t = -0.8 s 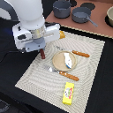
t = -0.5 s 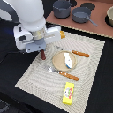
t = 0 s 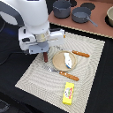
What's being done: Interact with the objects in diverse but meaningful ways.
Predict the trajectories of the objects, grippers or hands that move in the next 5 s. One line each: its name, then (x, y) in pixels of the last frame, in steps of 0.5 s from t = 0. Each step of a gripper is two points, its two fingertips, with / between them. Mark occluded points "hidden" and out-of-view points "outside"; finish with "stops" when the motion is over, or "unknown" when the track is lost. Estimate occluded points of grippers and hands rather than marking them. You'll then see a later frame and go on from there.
brown toy sausage: (45, 54) (48, 55) stops
gripper: (42, 50)/(45, 50) (46, 51)/(49, 50) (42, 51)/(51, 51) (37, 42)/(52, 41) (40, 26)/(57, 23) (48, 21)/(66, 17) (53, 23)/(72, 19) (57, 33)/(75, 29) (60, 43)/(77, 43) (63, 52)/(79, 53) (63, 54)/(78, 56)

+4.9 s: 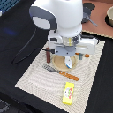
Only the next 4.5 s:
white and blue toy fish: (68, 60) (69, 61) (69, 61) (69, 61) (64, 62) (52, 65) (41, 68) (35, 80) (37, 84) (39, 87)
gripper: (63, 54)/(79, 56) (61, 56)/(77, 58) (64, 57)/(74, 58) (66, 58)/(71, 58) (63, 57)/(68, 58) (52, 54)/(57, 55) (38, 63)/(44, 64) (31, 75)/(37, 74) (30, 80)/(35, 76) (33, 87)/(38, 80)

